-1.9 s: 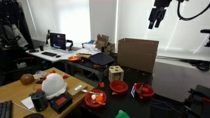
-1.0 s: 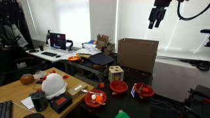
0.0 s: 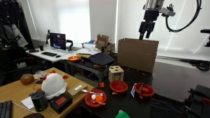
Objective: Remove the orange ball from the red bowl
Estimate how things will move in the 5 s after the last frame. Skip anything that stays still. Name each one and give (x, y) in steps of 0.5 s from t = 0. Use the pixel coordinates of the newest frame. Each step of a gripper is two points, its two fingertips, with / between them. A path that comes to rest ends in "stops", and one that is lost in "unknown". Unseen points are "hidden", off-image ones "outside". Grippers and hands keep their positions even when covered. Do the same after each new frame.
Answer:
gripper: (146, 38)/(141, 39) (134, 49)/(129, 51) (125, 58)/(120, 61) (114, 67)/(109, 71) (107, 73)/(102, 78) (103, 83)/(98, 89) (100, 88)/(95, 93) (101, 94)/(96, 100) (101, 94)/(96, 101) (102, 90)/(97, 97) (101, 91)/(97, 97)

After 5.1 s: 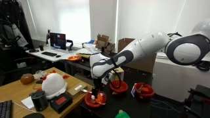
orange ball: (99, 99) (99, 99) (99, 99) (99, 97) (100, 95) (100, 93) (104, 93) (108, 92) (112, 92) (112, 95) (117, 96)
gripper: (101, 91)/(96, 98) (101, 92)/(97, 99) (103, 95)/(99, 102) (102, 97)/(100, 101) (102, 98)/(101, 99) (102, 93)/(102, 93) (104, 87)/(103, 87) (109, 87)/(109, 87) (114, 91)/(113, 92) (114, 95)/(113, 95) (119, 96)/(119, 96)

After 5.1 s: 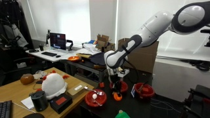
orange ball: (118, 96) (122, 101) (124, 104) (124, 106) (127, 109) stops
gripper: (120, 96)/(119, 96) (125, 100)/(124, 100) (126, 104)/(126, 105) (127, 104)/(127, 106) (127, 100)/(126, 105) (125, 94)/(123, 99) (120, 80)/(116, 83) (121, 69)/(116, 72) (124, 59)/(119, 61) (128, 50)/(122, 52) (131, 38)/(125, 39)

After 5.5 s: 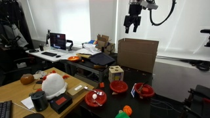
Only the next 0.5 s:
gripper: (134, 32)/(127, 33) (139, 31)/(132, 32)

